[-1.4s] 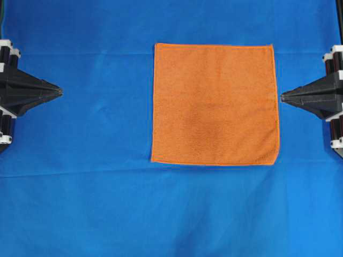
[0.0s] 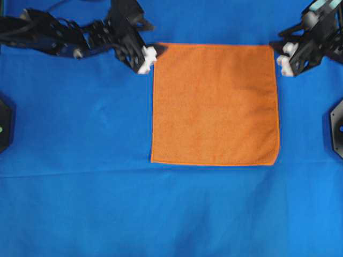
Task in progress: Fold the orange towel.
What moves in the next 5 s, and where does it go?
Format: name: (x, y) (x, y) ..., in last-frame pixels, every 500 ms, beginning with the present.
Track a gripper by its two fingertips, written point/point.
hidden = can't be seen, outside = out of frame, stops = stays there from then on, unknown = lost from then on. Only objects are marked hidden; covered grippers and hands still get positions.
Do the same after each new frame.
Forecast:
orange towel: (215, 104) (216, 103) (216, 102) (217, 101) (217, 105) (218, 118) (218, 128) (218, 131) stops
robot's left gripper: (155, 25)/(171, 51) (161, 32)/(172, 50) (168, 46)/(169, 48) (168, 38)/(169, 40) (169, 40)/(170, 42) (169, 95)/(169, 98) (163, 139)/(163, 141) (160, 144)/(160, 146) (160, 147)/(160, 151) (164, 145)/(161, 174) (166, 102)/(166, 130)
robot's right gripper: (266, 48)/(284, 30) (262, 52)/(275, 39) (266, 48)/(272, 42) (269, 40)/(275, 33) (270, 49)/(276, 43) (278, 91)/(283, 83) (283, 135)/(285, 127) (281, 153)/(283, 144) (278, 157)/(280, 148) (279, 173)/(282, 145) (276, 122)/(285, 94)

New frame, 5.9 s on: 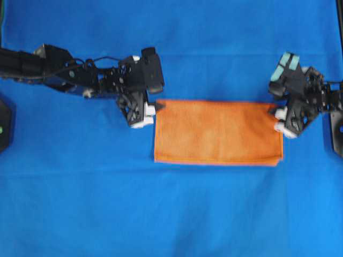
orange towel: (219, 132) (219, 128) (219, 124) (221, 119) (226, 110) (229, 99) (212, 90) (219, 89) (222, 93) (219, 98) (205, 100)
robot's left gripper: (162, 85)/(165, 107) (161, 96)/(162, 105) (161, 99)/(161, 102) (164, 94)/(164, 97) (165, 99)/(165, 102) (190, 141)/(189, 145) (218, 145)/(217, 148) (228, 146)/(227, 149) (257, 150)/(256, 154) (201, 155)/(200, 158) (182, 155)/(181, 158)
robot's right gripper: (267, 117)/(277, 93) (268, 112)/(271, 103) (266, 111)/(270, 102) (276, 92)/(280, 82) (279, 90)/(284, 80) (260, 57)/(266, 48) (209, 23)/(214, 13) (213, 21)/(219, 11) (238, 26)/(244, 16) (200, 38)/(205, 28) (187, 41)/(191, 31)

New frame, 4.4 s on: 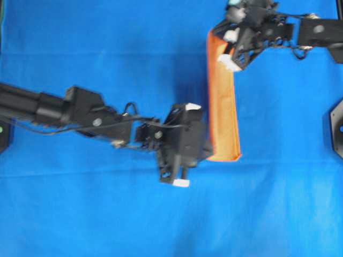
orange towel: (222, 97) (208, 100) (201, 101) (193, 101) (191, 101) (191, 101) (191, 101) (191, 101) (192, 101) (192, 99) (190, 96)
robot's left gripper: (218, 153)/(217, 157) (181, 155)/(181, 158) (182, 155)/(181, 160) (173, 145)/(168, 171) (137, 122)/(133, 150) (110, 77)/(112, 106) (115, 70)/(118, 98) (138, 28)/(149, 58) (158, 24)/(170, 50) (164, 32)/(170, 43) (168, 37)/(169, 39)
robot's right gripper: (213, 34)/(218, 24) (188, 40)/(192, 30) (186, 43)/(191, 30) (185, 49)/(197, 22) (213, 52)/(227, 23) (250, 78)/(260, 47) (248, 78)/(258, 48) (230, 49)/(245, 23) (210, 51)/(224, 30) (214, 51)/(220, 41) (214, 52)/(219, 44)

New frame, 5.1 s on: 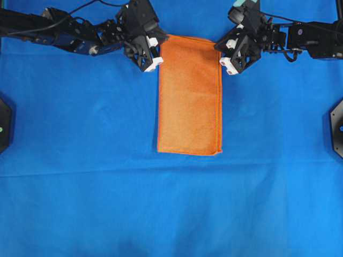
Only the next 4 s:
orange towel: (190, 95) (188, 85) (187, 88) (188, 101) (187, 104) (186, 108) stops
robot's left gripper: (168, 34)/(170, 36) (168, 20)/(169, 22) (167, 23)/(168, 26) (164, 71)/(165, 74) (161, 117)/(161, 120) (162, 128)/(162, 130) (160, 113)/(159, 142) (142, 101)/(140, 130) (94, 84)/(92, 117)
robot's right gripper: (214, 49)/(219, 42) (214, 34)/(219, 26) (214, 31)/(220, 22) (215, 71)/(219, 61) (213, 119)/(216, 109) (211, 128)/(214, 118) (209, 142)/(214, 115) (227, 119)/(233, 88) (273, 108)/(277, 73)

